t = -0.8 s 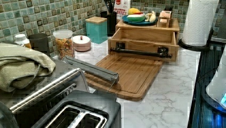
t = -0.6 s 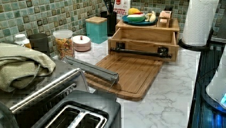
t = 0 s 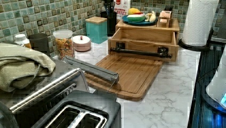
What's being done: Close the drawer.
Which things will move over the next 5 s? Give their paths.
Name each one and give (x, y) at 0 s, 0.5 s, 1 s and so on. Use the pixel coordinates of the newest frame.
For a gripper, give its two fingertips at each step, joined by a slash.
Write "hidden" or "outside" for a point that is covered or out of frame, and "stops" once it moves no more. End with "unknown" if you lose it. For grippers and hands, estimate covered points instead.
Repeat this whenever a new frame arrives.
wooden drawer with black handle: (143, 43) (143, 43) (143, 43) (143, 43) (143, 43) (143, 43) (143, 42) (144, 39) (146, 35) (147, 31) (147, 31)
black robot gripper: (111, 14)/(109, 13) (113, 28)/(112, 27) (118, 39)/(116, 38) (122, 50)/(120, 49) (126, 60)/(124, 60) (131, 60)/(129, 60) (136, 58)/(134, 58) (138, 53)/(136, 52) (140, 46)/(138, 46) (142, 42)/(139, 42) (142, 42)/(139, 41)

